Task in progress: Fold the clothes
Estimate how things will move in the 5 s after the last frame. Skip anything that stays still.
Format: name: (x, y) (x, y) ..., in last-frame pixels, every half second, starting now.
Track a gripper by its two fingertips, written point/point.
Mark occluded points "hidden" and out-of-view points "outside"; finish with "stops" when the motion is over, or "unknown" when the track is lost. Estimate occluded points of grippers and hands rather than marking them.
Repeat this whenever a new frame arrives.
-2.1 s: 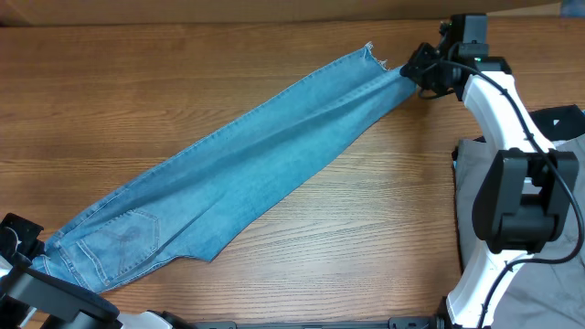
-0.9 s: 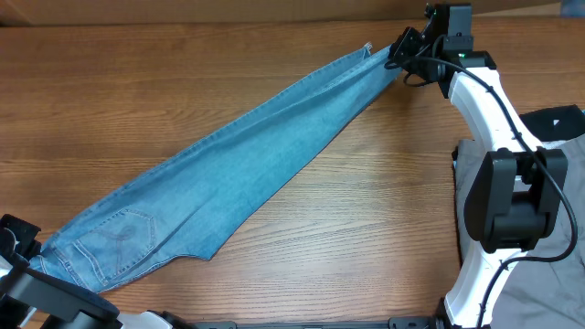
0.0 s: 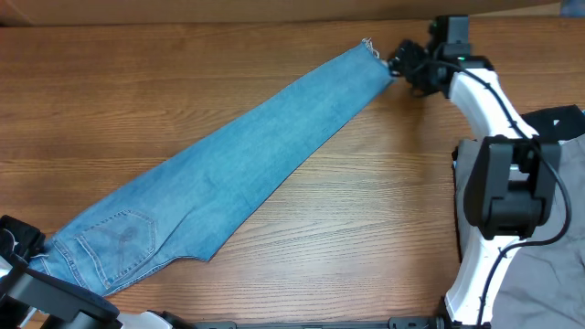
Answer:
blue denim jeans: (218, 176) (216, 178) (214, 179) (222, 178) (264, 174) (271, 175) (268, 177) (267, 174) (273, 167) (282, 163) (256, 169)
robot's left gripper: (25, 271)/(40, 247) (23, 264)/(40, 237) (4, 237)/(21, 208) (8, 236)/(24, 208) (47, 200)/(61, 181) (145, 206)/(145, 205) (125, 268)/(129, 264) (110, 253)/(114, 245) (126, 190)/(133, 182) (85, 187)/(91, 176) (28, 163)/(37, 148)
robot's right gripper: (393, 62)/(415, 76) (393, 69)/(408, 78) (373, 78)/(390, 88) (381, 87)/(381, 88) (456, 87)/(456, 87) (460, 84)/(460, 84) (460, 84)/(460, 84) (465, 84)/(465, 84) (478, 94)/(478, 94) (442, 76)/(442, 76) (306, 114)/(306, 114)

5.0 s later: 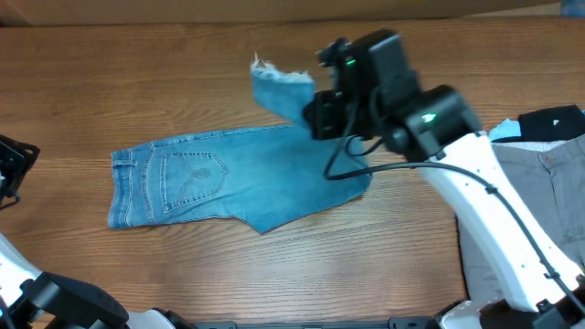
blue denim jeans: (256, 169) (233, 172) (227, 172) stops
robot's left gripper: (28, 163)/(37, 148) (25, 157)/(34, 142) (27, 158)/(35, 143) (29, 157)/(37, 141) (31, 158)/(39, 142) (54, 155)/(61, 144) (151, 164)/(160, 160) (155, 196)/(164, 191) (154, 196)/(164, 190) (168, 183)/(171, 181) (177, 180)/(181, 177)
robot's right gripper: (306, 114)/(306, 114) (219, 132)/(219, 132) (179, 128)/(179, 128) (161, 150)/(161, 149) (122, 188)/(150, 169) (199, 154)/(226, 143) (316, 132)/(327, 134) (310, 202)/(315, 204) (319, 175)/(321, 177) (261, 157)/(262, 157) (252, 203)/(252, 203)

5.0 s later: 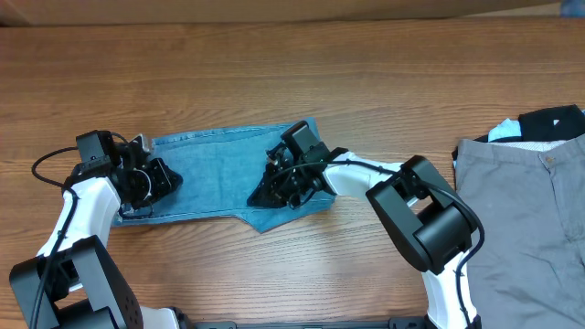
blue denim jeans: (227, 175) (229, 175) (229, 175) (229, 175) (229, 175) (226, 177) (223, 178) (224, 178) (260, 172) (272, 169) (273, 169)
robot's left gripper: (177, 180)/(181, 177) (191, 185)/(197, 183) (182, 191)/(189, 188) (183, 190)/(190, 187) (183, 191)/(191, 187) (180, 193)/(191, 189) (129, 172)/(159, 161) (101, 187)/(130, 166) (104, 186)/(134, 164) (139, 207)/(172, 186) (156, 206)/(185, 191)
robot's right gripper: (252, 203)/(252, 203) (255, 201)/(255, 201) (325, 154)/(327, 154) (264, 143)/(264, 143) (278, 152)/(278, 152) (338, 140)/(339, 140) (319, 132)/(319, 132) (310, 180)/(310, 180) (352, 168)/(352, 168) (363, 163)/(363, 164) (364, 163)/(365, 164)

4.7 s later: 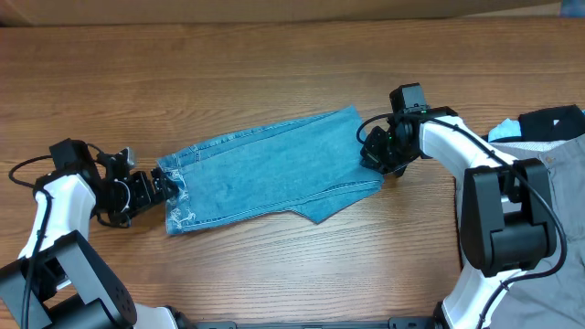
blue denim jeans: (273, 169) (273, 169) (274, 169) (275, 170) (275, 170) (275, 170) (278, 169) (282, 171) (228, 171) (188, 145) (222, 147)
robot's left gripper: (146, 205)/(178, 187) (160, 199)/(186, 186) (169, 195)/(184, 186) (172, 200)/(185, 190) (171, 205)/(189, 191) (171, 202)/(189, 189) (177, 192)/(194, 185) (195, 196)/(196, 196) (141, 181)/(142, 180) (127, 124)/(128, 123) (199, 111)/(201, 110)
robot's right gripper: (364, 163)/(364, 164) (364, 164)/(365, 164) (365, 163)/(365, 164) (365, 163)/(365, 164) (366, 155)/(366, 156) (366, 155)/(366, 156) (365, 154)/(366, 154) (365, 153)/(366, 154) (374, 134)/(374, 134) (381, 116)/(381, 116) (383, 121)/(383, 121)

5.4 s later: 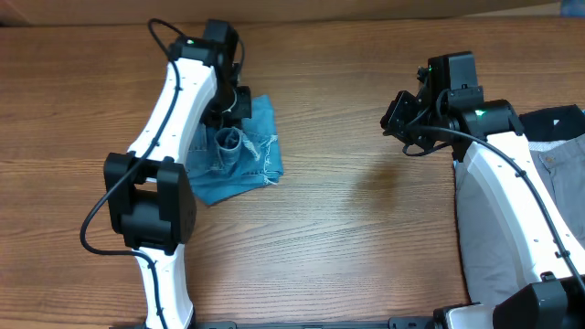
blue denim jeans: (232, 149) (240, 142) (241, 141) (239, 140) (237, 139) (237, 139) (237, 140) (238, 140) (241, 140) (245, 140) (214, 127)
robot's left gripper: (237, 123)/(238, 123) (249, 111)/(260, 109) (247, 117)/(261, 115) (201, 125)/(201, 125) (212, 160)/(212, 160) (214, 162)/(214, 162) (210, 153)/(216, 151) (186, 132)/(212, 128) (195, 153)/(218, 146) (217, 146)/(218, 146) (194, 141)/(195, 140)
robot's right gripper: (384, 122)/(384, 122) (385, 122)/(385, 123) (382, 121)/(385, 122) (311, 101)/(311, 100) (270, 142)/(271, 142) (293, 152)/(293, 152) (260, 149)/(260, 149) (273, 164)/(273, 164) (273, 164)/(273, 164) (275, 165)/(275, 165) (297, 165)/(297, 165)

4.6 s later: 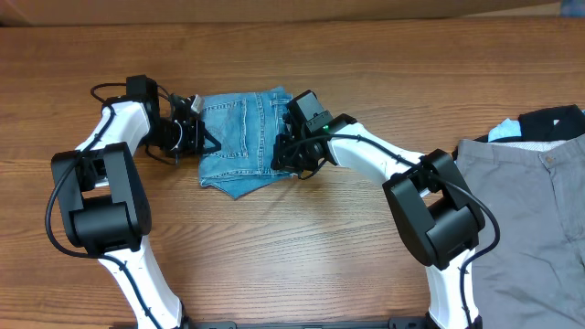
blue denim jeans: (246, 140) (207, 124) (117, 99) (118, 101) (118, 101) (121, 101) (130, 92) (133, 98) stops
robot's left gripper: (217, 146)/(219, 146) (168, 131)/(169, 130) (98, 122)/(99, 119) (110, 161)/(118, 123) (83, 126)/(113, 104) (122, 130)/(158, 120) (141, 118)/(173, 103) (131, 119)/(167, 103) (99, 87)/(125, 85) (135, 108)/(135, 108) (120, 111)/(120, 111)
robot's right gripper: (276, 166)/(276, 166) (304, 154)/(305, 154) (320, 144)/(320, 144) (321, 146)/(321, 146) (322, 144)/(322, 144) (322, 145)/(323, 145) stops

